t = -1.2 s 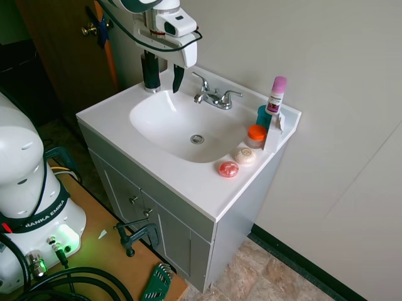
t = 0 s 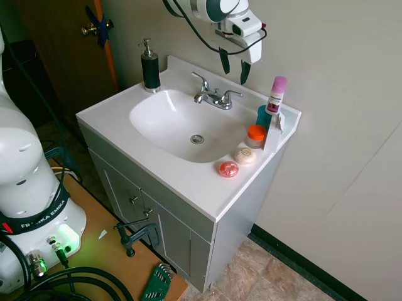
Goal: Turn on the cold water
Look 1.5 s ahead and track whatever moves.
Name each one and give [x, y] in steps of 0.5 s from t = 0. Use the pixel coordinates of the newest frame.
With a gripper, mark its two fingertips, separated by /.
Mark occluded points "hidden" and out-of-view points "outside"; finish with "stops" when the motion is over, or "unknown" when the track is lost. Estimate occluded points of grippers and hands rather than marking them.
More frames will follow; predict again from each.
robot gripper: [227, 74]/[242, 85] [235, 87]/[249, 97] [230, 93]/[244, 104] [223, 97]/[237, 109]

